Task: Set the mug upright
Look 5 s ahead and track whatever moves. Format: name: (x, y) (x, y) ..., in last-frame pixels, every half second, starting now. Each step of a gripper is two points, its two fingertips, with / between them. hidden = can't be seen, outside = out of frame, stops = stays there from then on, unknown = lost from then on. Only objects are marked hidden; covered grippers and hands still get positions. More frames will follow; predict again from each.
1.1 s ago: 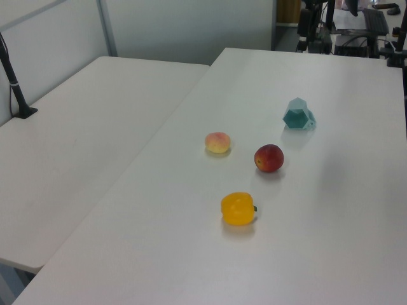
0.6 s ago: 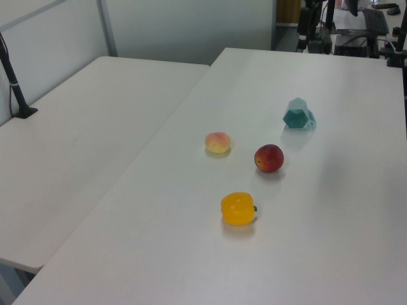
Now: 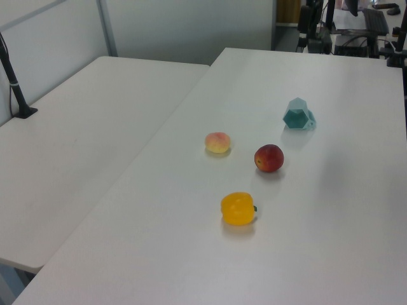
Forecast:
teal hexagonal mug: (298, 114) (298, 114) (298, 114) (298, 114) (298, 114) (298, 114) (298, 113) (299, 110) (299, 107) (300, 101) (292, 105)
gripper: (310, 38)/(301, 46) (312, 28)/(304, 41) (301, 43)/(297, 60) (291, 75)/(287, 96) (295, 95)/(291, 117) (298, 100)/(296, 121) (299, 102)/(298, 105) (299, 103)/(299, 103) (299, 99)/(299, 99) (303, 91)/(303, 91) (295, 96)/(295, 96)

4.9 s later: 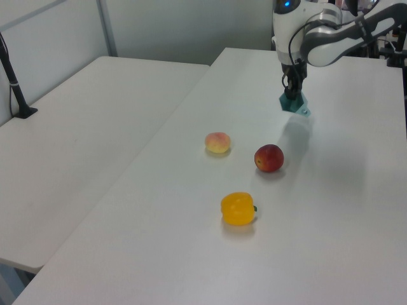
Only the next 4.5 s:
teal hexagonal mug: (294, 104) (283, 113) (282, 112) (289, 114) (297, 126) (299, 131) stops
gripper: (298, 95)/(298, 95) (285, 106)/(285, 106) (277, 113)/(277, 113) (286, 106)/(286, 106) (293, 121)/(293, 121) (294, 126)/(295, 126) (289, 117)/(295, 119) (298, 72)/(303, 74) (327, 26)/(325, 32) (333, 16)/(328, 22)

